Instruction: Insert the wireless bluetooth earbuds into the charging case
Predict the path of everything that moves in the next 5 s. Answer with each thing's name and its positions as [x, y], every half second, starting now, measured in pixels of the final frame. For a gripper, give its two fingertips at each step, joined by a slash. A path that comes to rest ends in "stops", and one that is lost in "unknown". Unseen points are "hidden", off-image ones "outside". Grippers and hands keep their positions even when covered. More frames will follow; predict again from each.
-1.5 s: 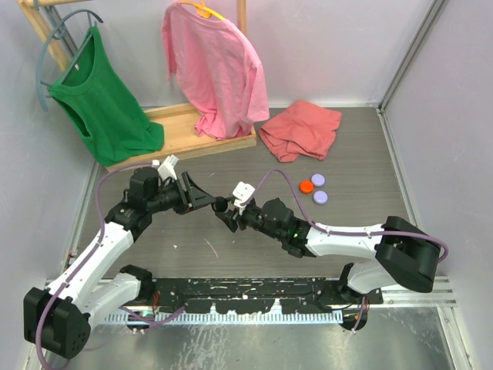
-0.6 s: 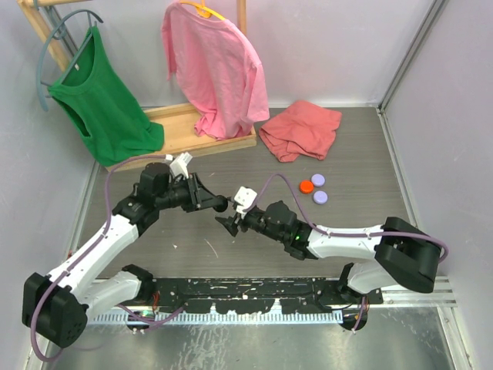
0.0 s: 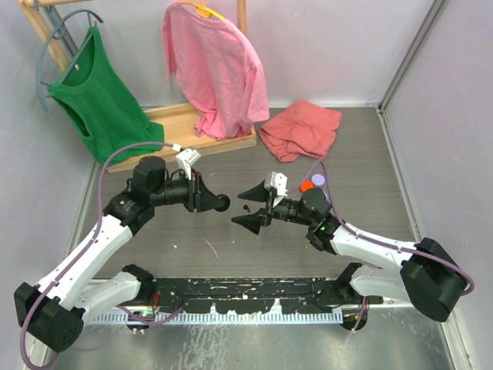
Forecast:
black round charging case: [222, 203] [227, 208] [233, 214] [235, 216] [236, 214] [237, 211] [235, 210] [236, 205] [259, 194] [277, 188] [283, 186]
robot's left gripper: [220, 201]/[223, 203] [233, 210]/[235, 214] [234, 213]/[235, 218] [232, 209]/[236, 222] [227, 204]/[236, 219] [229, 201]/[239, 213] [223, 194]/[234, 203] [218, 191]/[232, 198] [211, 201]/[230, 202] [230, 203]/[246, 205] [241, 205]/[252, 207]
robot's right gripper: [232, 218]/[238, 196] [233, 228]/[234, 210] [234, 224]/[234, 216] [234, 224]/[234, 216] [235, 221]/[235, 214] [236, 219]/[236, 212] [236, 220]/[236, 213] [237, 214]/[238, 207] [257, 200]/[262, 196] [277, 194]/[283, 191] [279, 193]/[285, 190]

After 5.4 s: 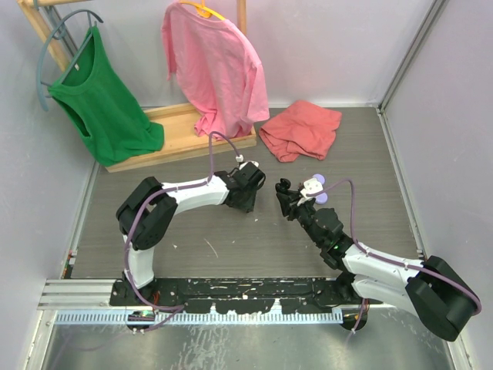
black round charging case: [283, 186] [279, 188] [267, 193] [255, 200] [251, 199] [252, 197] [253, 197] [254, 197] stops
robot's left gripper: [242, 207]/[250, 208] [242, 207]/[246, 208] [230, 210]/[234, 211] [225, 196]/[228, 197] [235, 189]/[238, 191] [245, 188]/[249, 191] [249, 191]/[252, 194] [250, 193]/[253, 195] [245, 192]/[254, 199] [227, 187]/[244, 196] [189, 185]/[211, 186]
robot's right gripper: [278, 193]/[284, 190] [275, 196]/[281, 193] [266, 201]/[272, 197] [254, 208]/[258, 202] [249, 208]/[252, 202] [248, 206]/[251, 199] [249, 206]/[253, 199] [251, 205]/[254, 198] [251, 206]/[254, 199] [252, 206]/[256, 199] [255, 206]/[258, 199]

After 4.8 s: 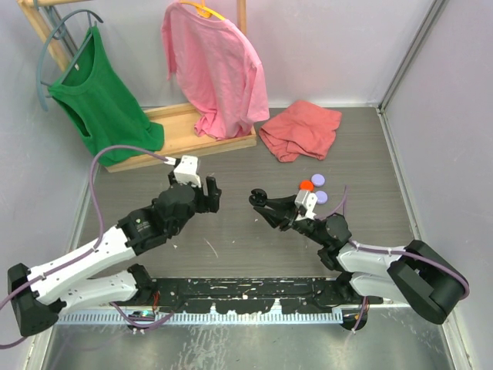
black round charging case: [258, 197] [257, 199] [257, 200] [257, 201] [257, 201] [256, 201] [256, 201] [256, 201] [256, 201] [252, 203] [248, 202]
black earbud: hidden hidden [181, 197] [181, 197] [180, 202] [178, 204] [178, 204] [179, 205] [184, 208] [196, 199] [214, 195]
robot's left gripper: [197, 186]/[219, 189] [174, 189]/[193, 184] [178, 190]/[195, 185] [182, 192]/[198, 187] [181, 202]/[195, 198] [173, 201]/[187, 197] [171, 203]/[181, 201] [175, 203]/[180, 201] [181, 206]/[184, 206] [192, 195]/[195, 194] [211, 189]/[214, 189]
robot's right gripper: [255, 206]/[258, 199] [254, 207]/[258, 201] [254, 208]/[258, 202] [254, 210]/[257, 203] [254, 210]/[257, 203] [254, 210]/[257, 204] [253, 209]/[257, 203] [253, 209]/[257, 203] [253, 209]/[257, 203] [250, 211]/[254, 204] [246, 210]/[249, 204]

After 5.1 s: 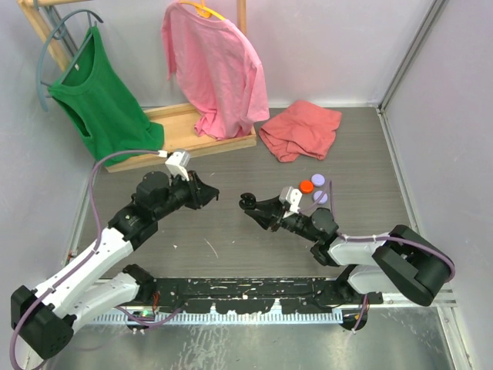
black earbud: [217, 196] [237, 197] hidden hidden hidden hidden hidden hidden hidden hidden hidden
robot's left gripper: [214, 189]/[217, 190] [234, 191]/[237, 193] [244, 193]/[247, 195] [245, 194]/[248, 196] [245, 191]/[248, 193] [244, 188]/[247, 190] [244, 189]/[247, 191] [245, 192]/[248, 194] [243, 195]/[246, 197] [243, 196]/[248, 201] [243, 196]/[251, 203]

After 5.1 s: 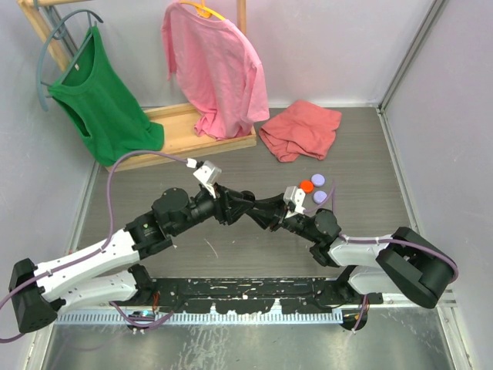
black round charging case: [247, 199] [247, 199] [247, 199] [247, 200] [247, 201] [244, 204] [242, 205] [241, 210] [239, 215] [255, 200] [277, 198]
robot's left gripper: [244, 195]/[252, 203] [240, 198]/[251, 206] [243, 203]/[252, 211] [250, 205]/[259, 213] [241, 199]/[252, 207] [226, 194]/[240, 200] [243, 201]/[253, 204] [246, 199]/[253, 201] [239, 194]/[246, 197] [177, 194]/[203, 195] [138, 191]/[170, 193]
robot's right gripper: [244, 208]/[247, 201] [244, 208]/[247, 201] [244, 208]/[247, 201] [244, 208]/[247, 201] [244, 208]/[247, 202] [241, 213]/[243, 206] [239, 213]/[241, 206] [238, 216]/[240, 208] [239, 221]/[240, 214] [258, 205]/[262, 202] [279, 205]/[283, 206]

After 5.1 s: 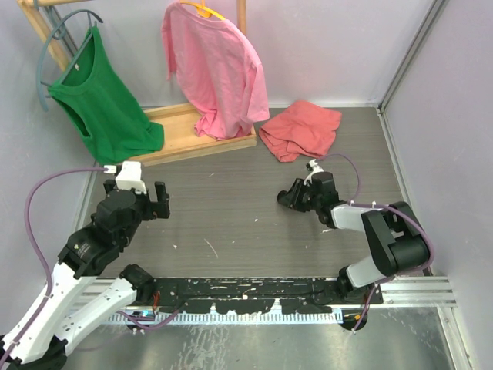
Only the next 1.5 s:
robot's left gripper: [136, 193]/[168, 194] [132, 195]/[163, 194] [126, 198]/[158, 197] [112, 210]/[142, 209]
robot's right gripper: [281, 201]/[286, 202] [291, 203]/[300, 206] [300, 189]/[323, 194] [335, 179]/[364, 184]

